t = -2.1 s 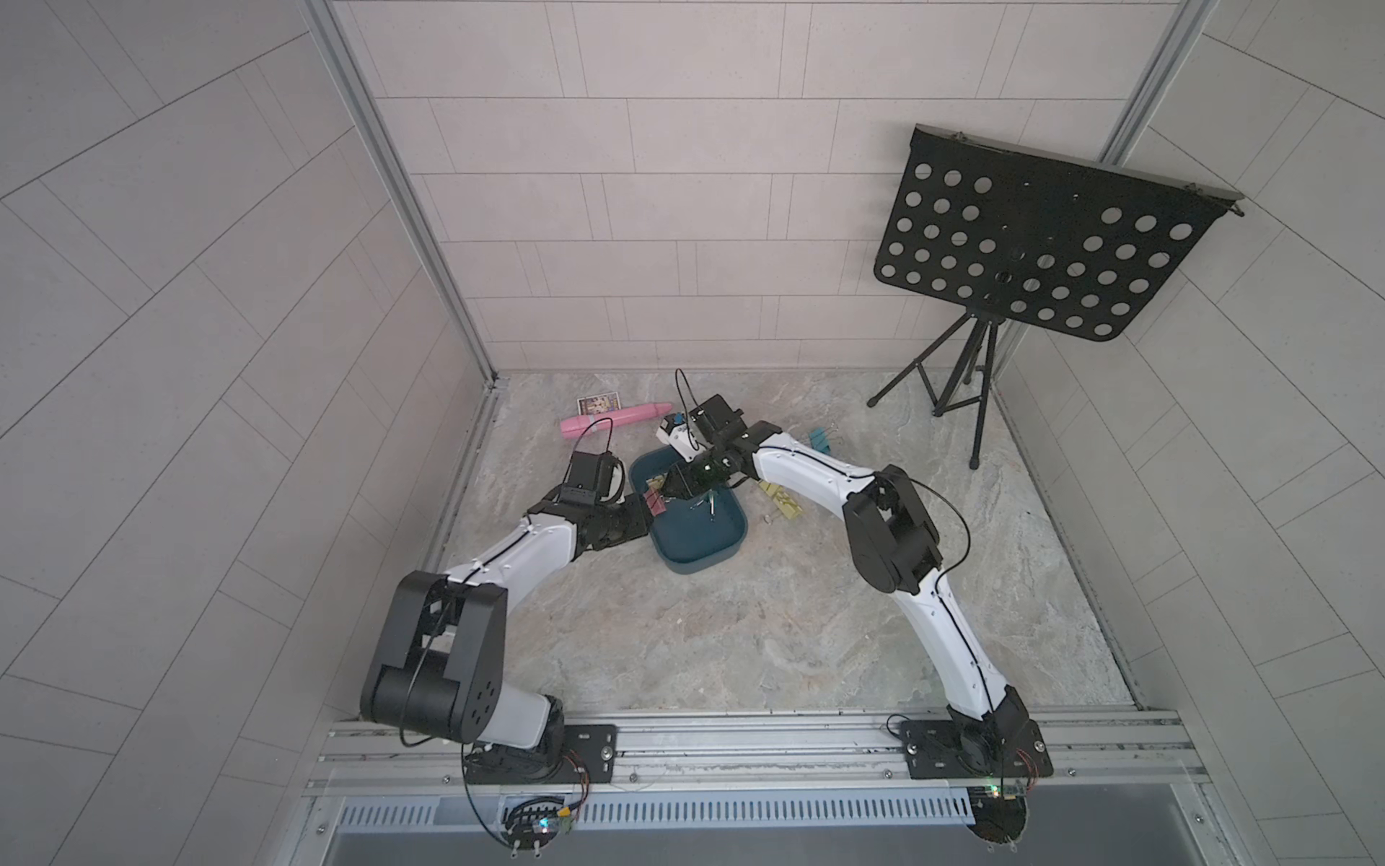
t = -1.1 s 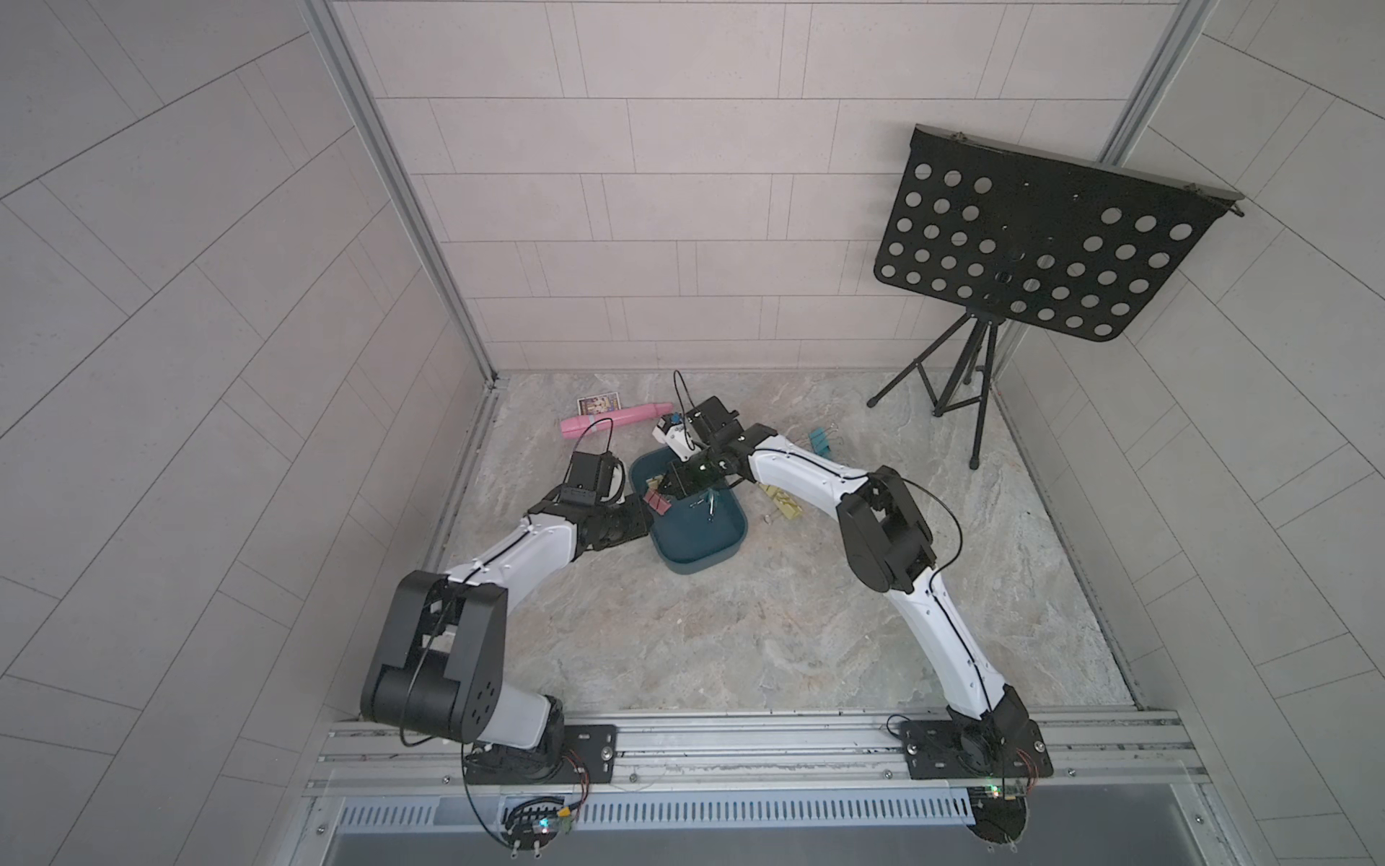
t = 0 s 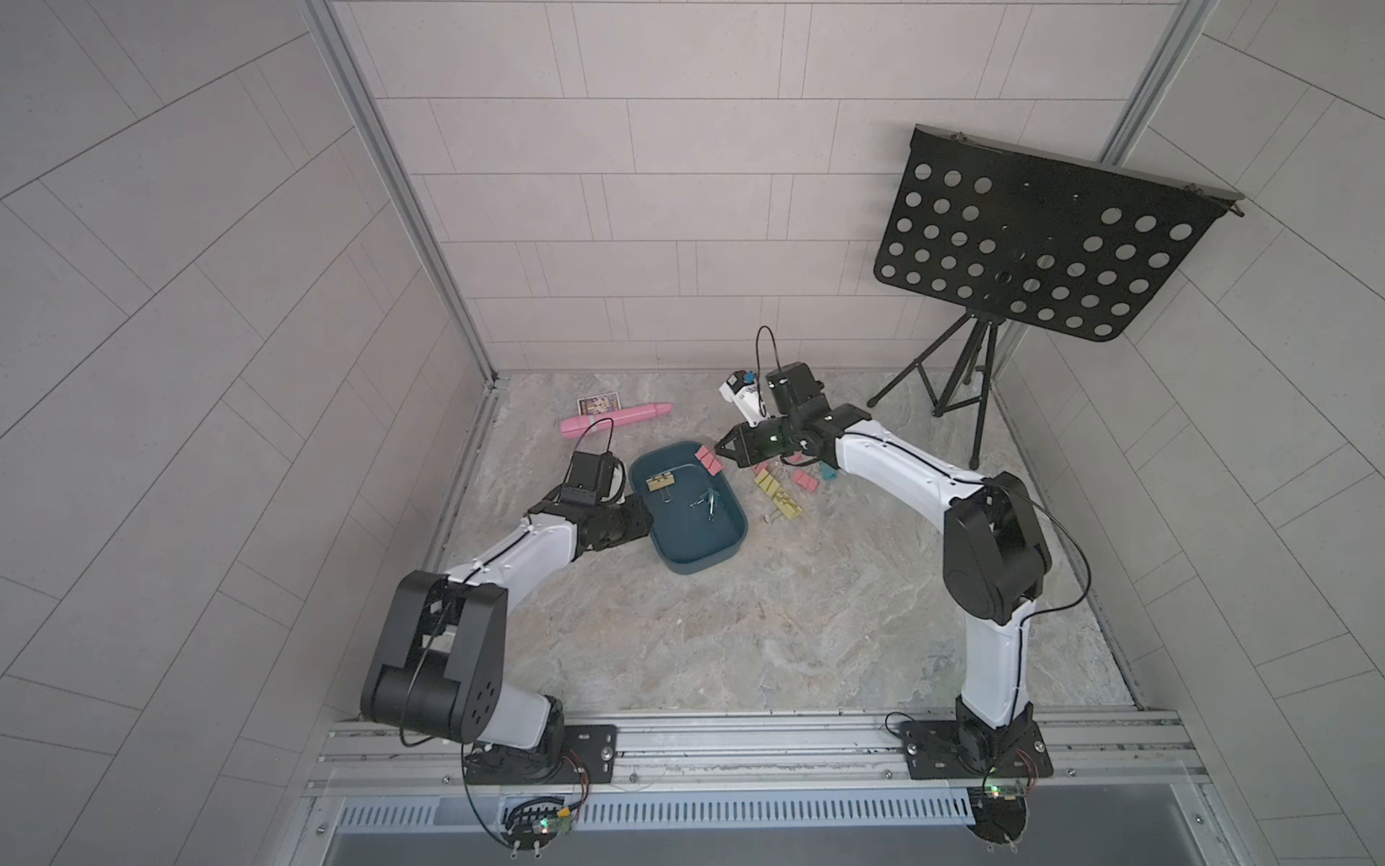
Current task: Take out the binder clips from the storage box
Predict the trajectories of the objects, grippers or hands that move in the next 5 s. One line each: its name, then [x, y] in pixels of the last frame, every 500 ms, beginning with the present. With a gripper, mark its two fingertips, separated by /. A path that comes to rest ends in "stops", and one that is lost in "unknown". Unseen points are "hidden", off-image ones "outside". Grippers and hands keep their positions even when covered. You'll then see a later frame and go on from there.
pink binder clip: [708, 461] [754, 461] [791, 478] [812, 498] stops
right gripper: [712, 450]/[716, 457] [762, 454]/[766, 460] [799, 470]/[803, 477] [816, 487]/[821, 493] [818, 494]/[822, 500] [816, 495]/[821, 502] [818, 494]/[824, 504] [776, 459]/[783, 468] [727, 458]/[734, 467] [678, 468]/[687, 477] [658, 473]/[667, 484]

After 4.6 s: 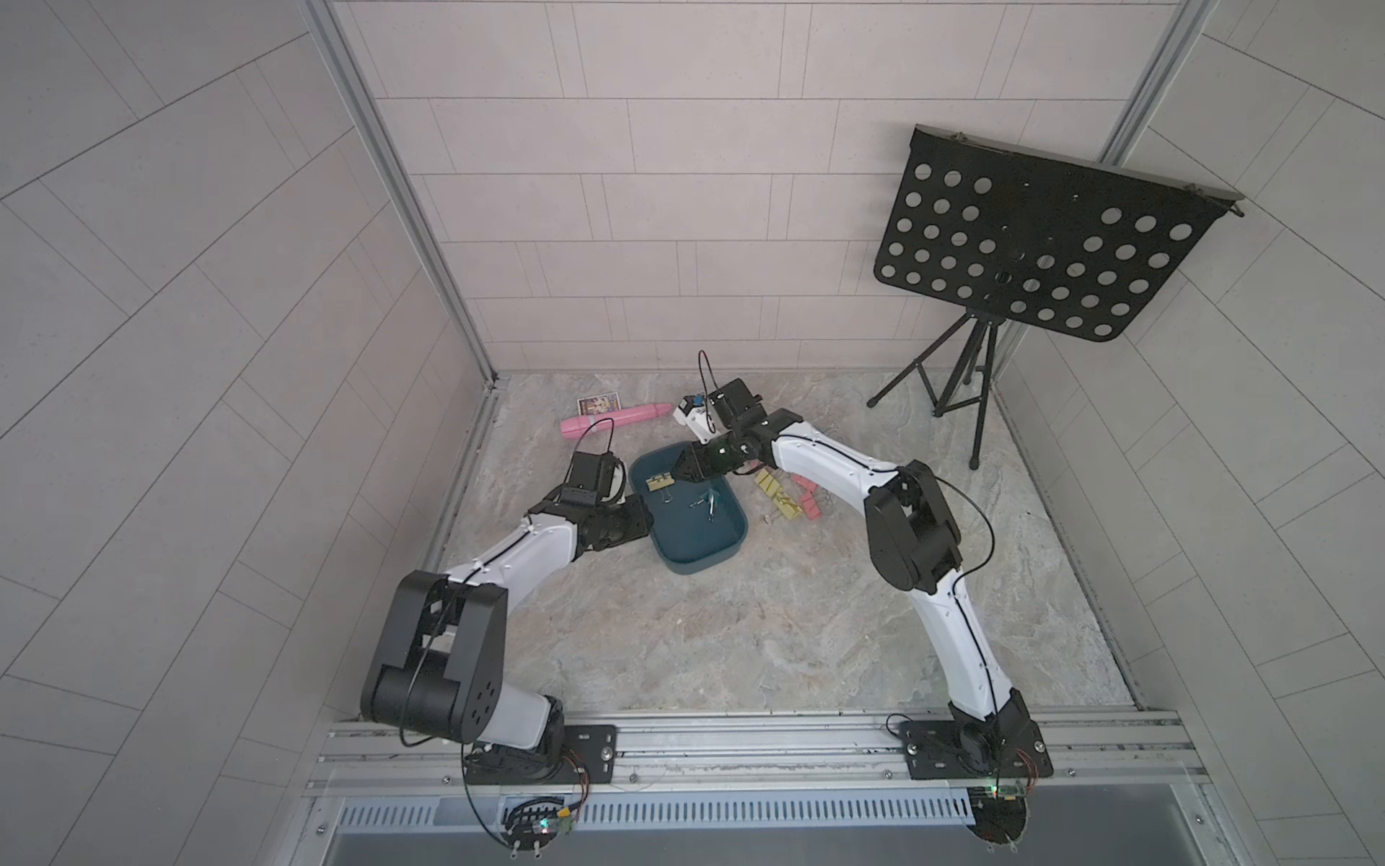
right gripper: [669, 470]/[677, 478] [656, 474]/[664, 485] [654, 474]/[662, 485] [654, 478]/[662, 489] [654, 474]/[662, 485] [651, 474]/[660, 483] [651, 478]/[660, 487] [658, 494]/[667, 500] [672, 491]/[681, 498] [668, 496]/[678, 507] [662, 497]/[673, 508]

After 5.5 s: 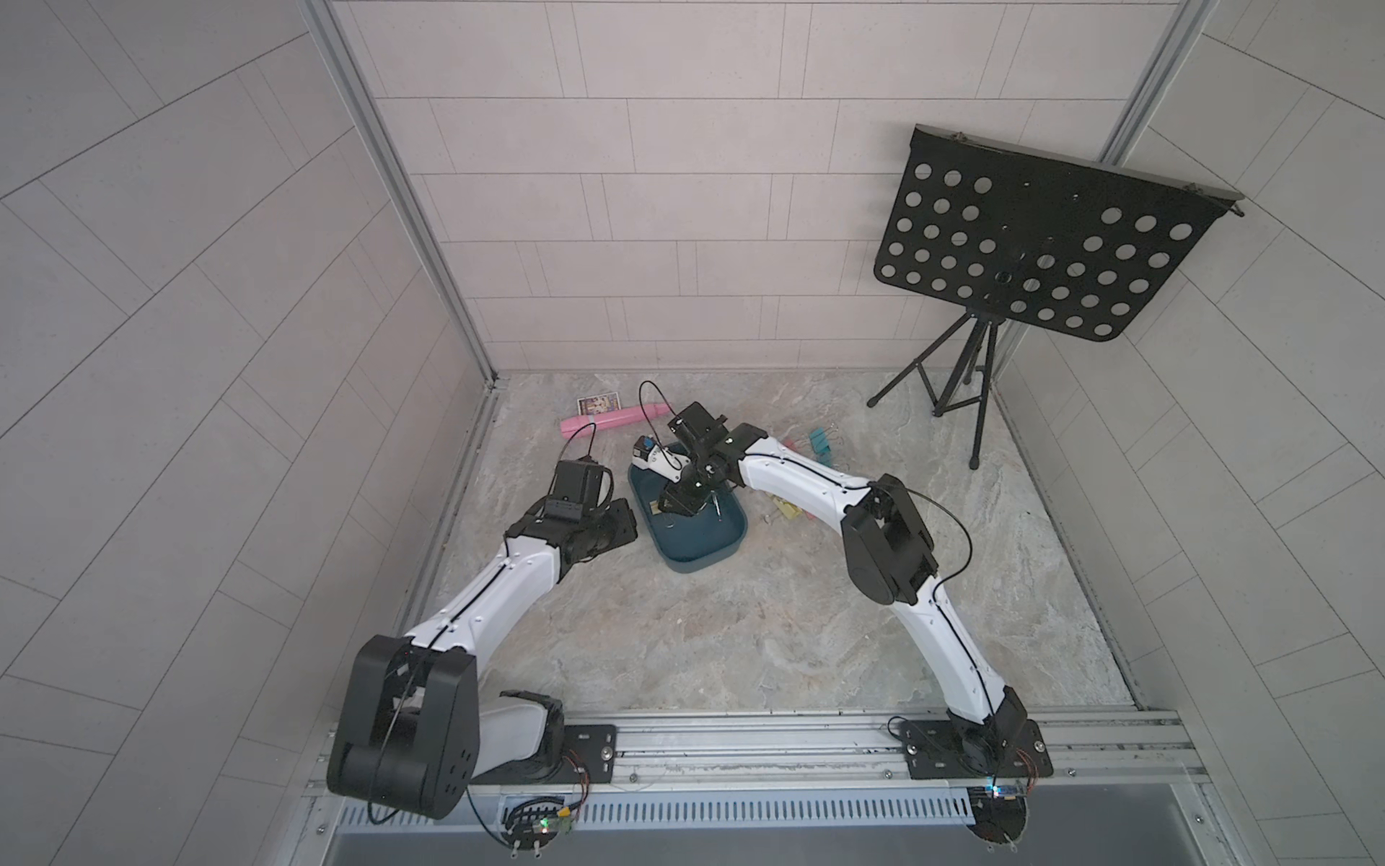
yellow binder clip: [660, 504] [651, 495] [646, 495] [656, 473] [686, 455] hidden hidden hidden hidden hidden hidden
right gripper: [656, 500]/[667, 511] [654, 495]/[661, 504] [653, 491]/[657, 499] [662, 470]/[667, 478] [692, 455]/[697, 461] [757, 487]/[763, 494] [797, 514]/[804, 520] [793, 529]/[799, 535] stops

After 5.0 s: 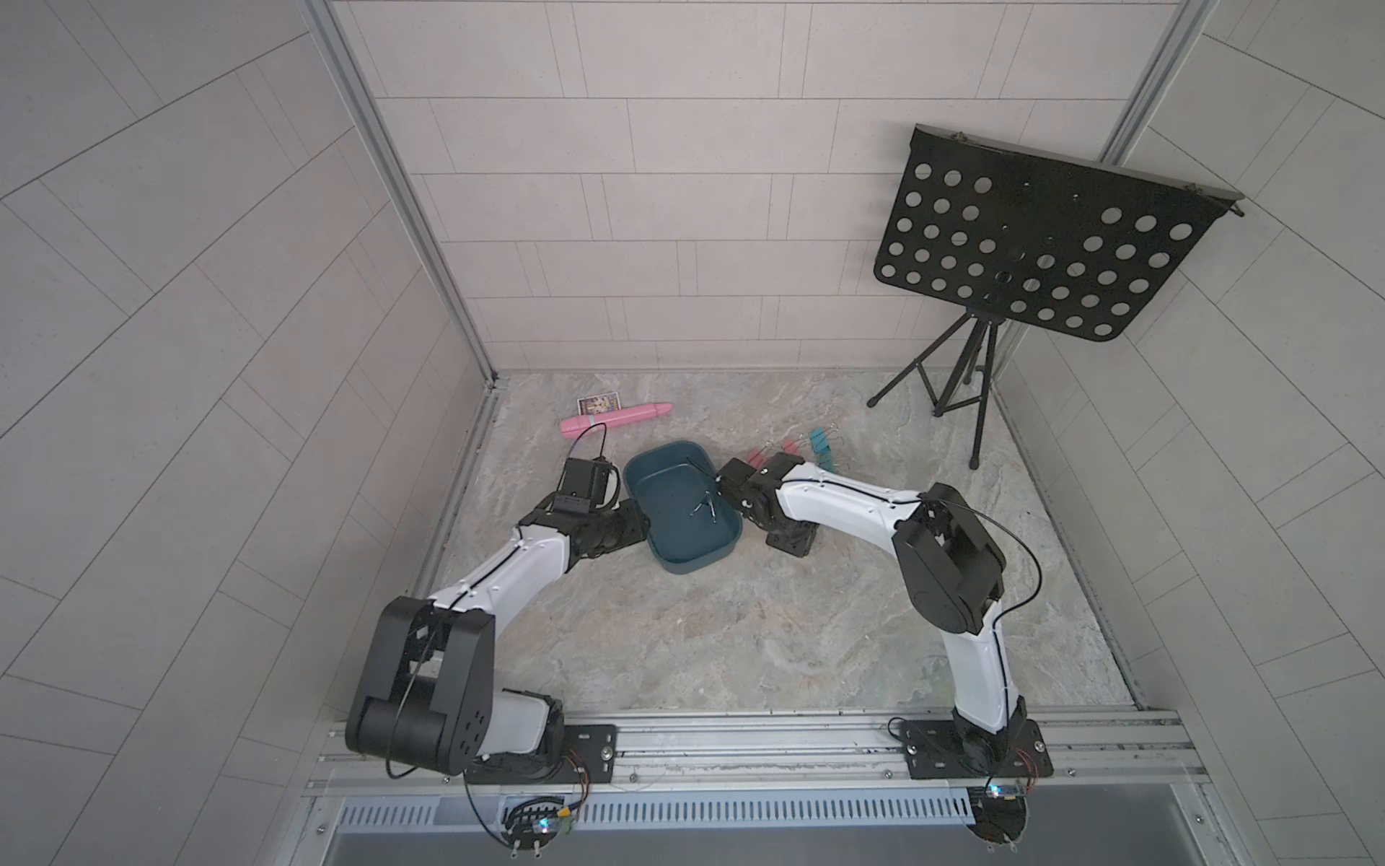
right gripper: [794, 530]/[801, 537] [793, 530]/[802, 540] [791, 530]/[803, 543] [786, 530]/[800, 543] [774, 514]/[789, 527] [721, 504]/[736, 517] [697, 509]/[712, 522] stops

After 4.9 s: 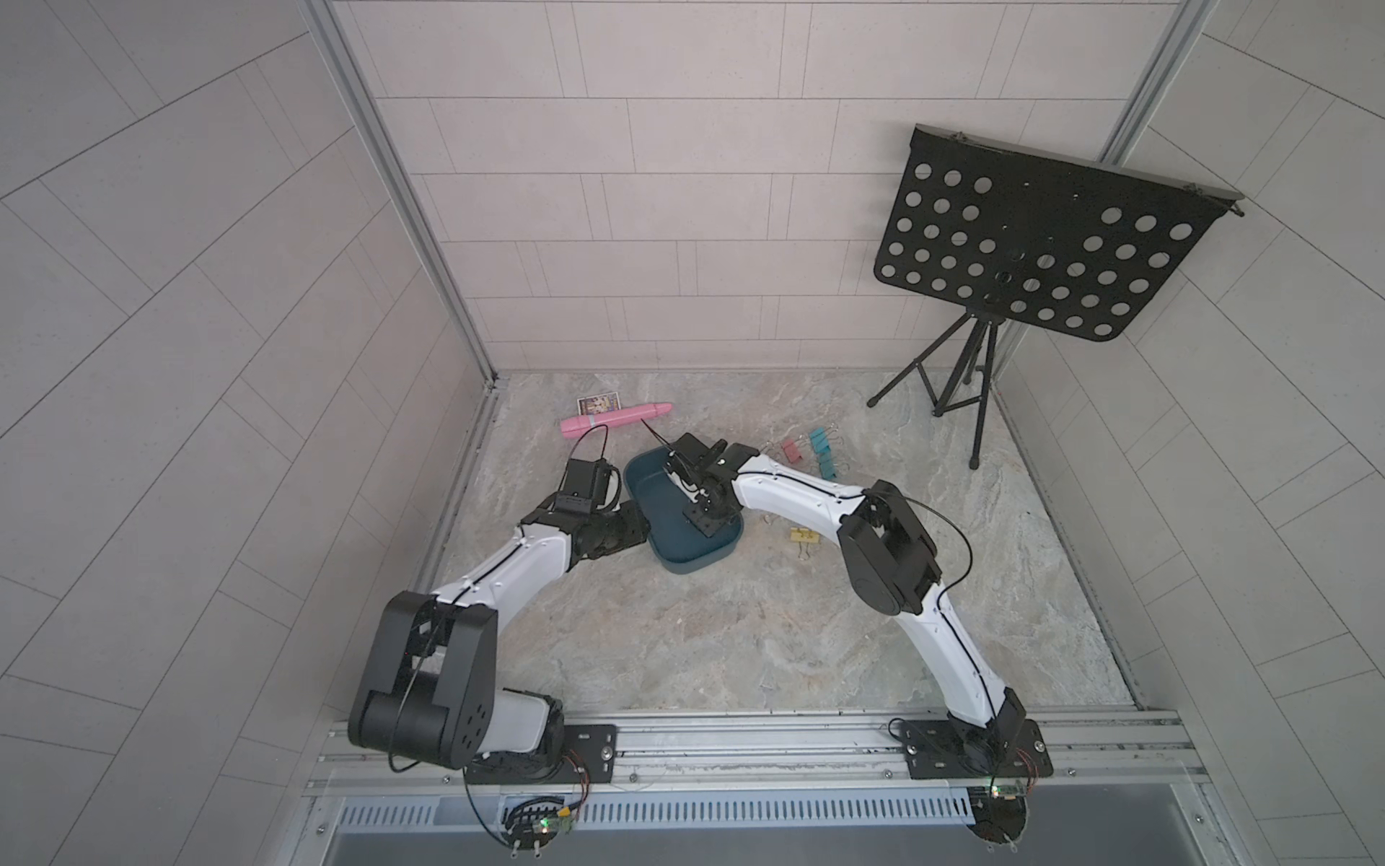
right gripper: [703, 509]/[710, 515] [701, 503]/[708, 510] [726, 485]/[732, 492] [831, 474]/[838, 481] [853, 496]/[859, 502] [855, 498]/[861, 504] [855, 500]/[861, 507] [854, 498]/[861, 505] [851, 496]/[860, 507] [841, 494]/[853, 507] [831, 473]/[847, 487]

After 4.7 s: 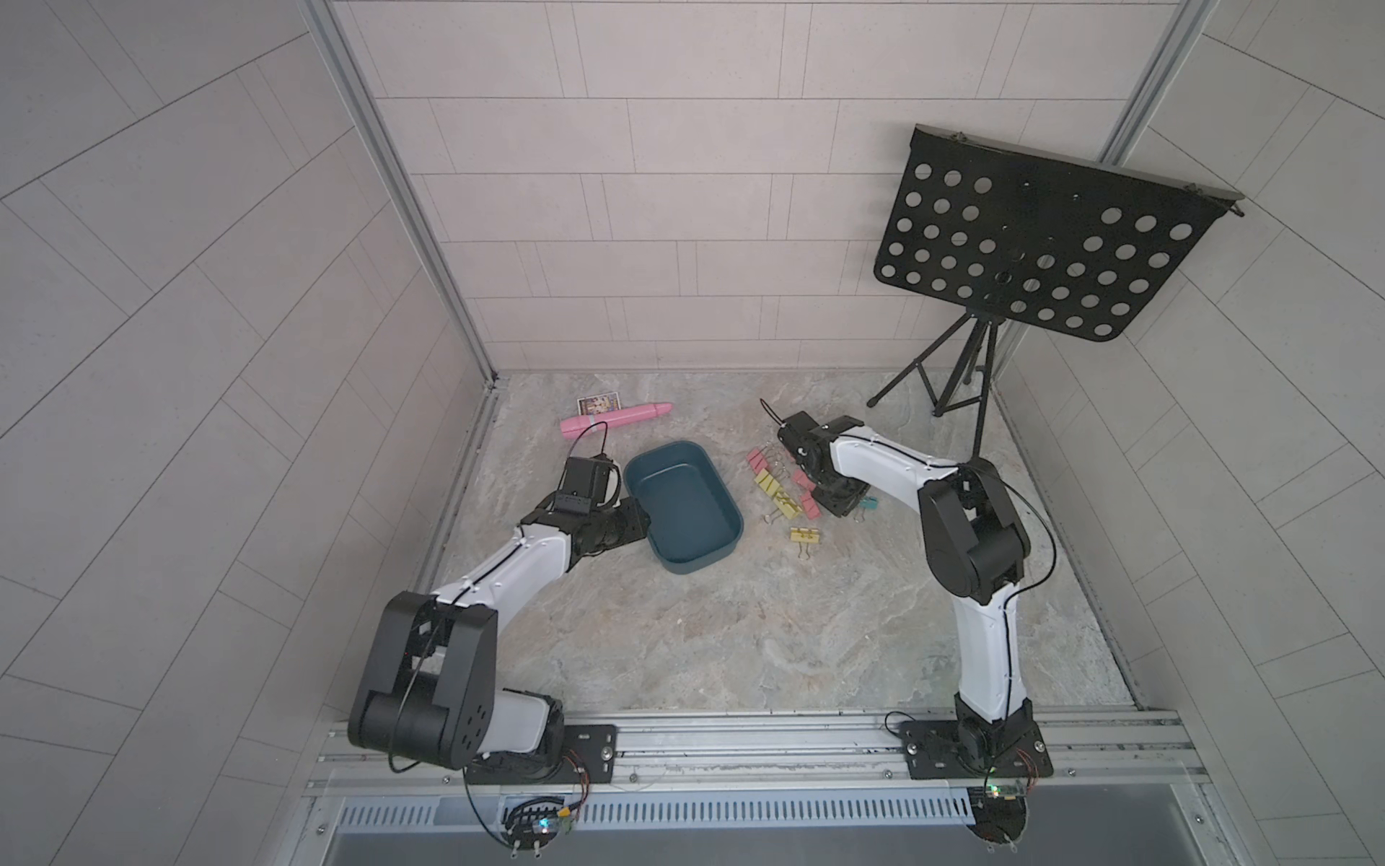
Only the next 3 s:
left gripper: [649, 517]/[643, 528] [632, 502]/[636, 524] [558, 502]/[591, 528] [515, 533]/[585, 525] [514, 537]/[593, 517] [515, 528]/[594, 512] [517, 519]/[595, 508]
right gripper: [838, 494]/[851, 507] [827, 459]/[844, 474] [905, 459]/[911, 489] [896, 497]/[898, 527] stops

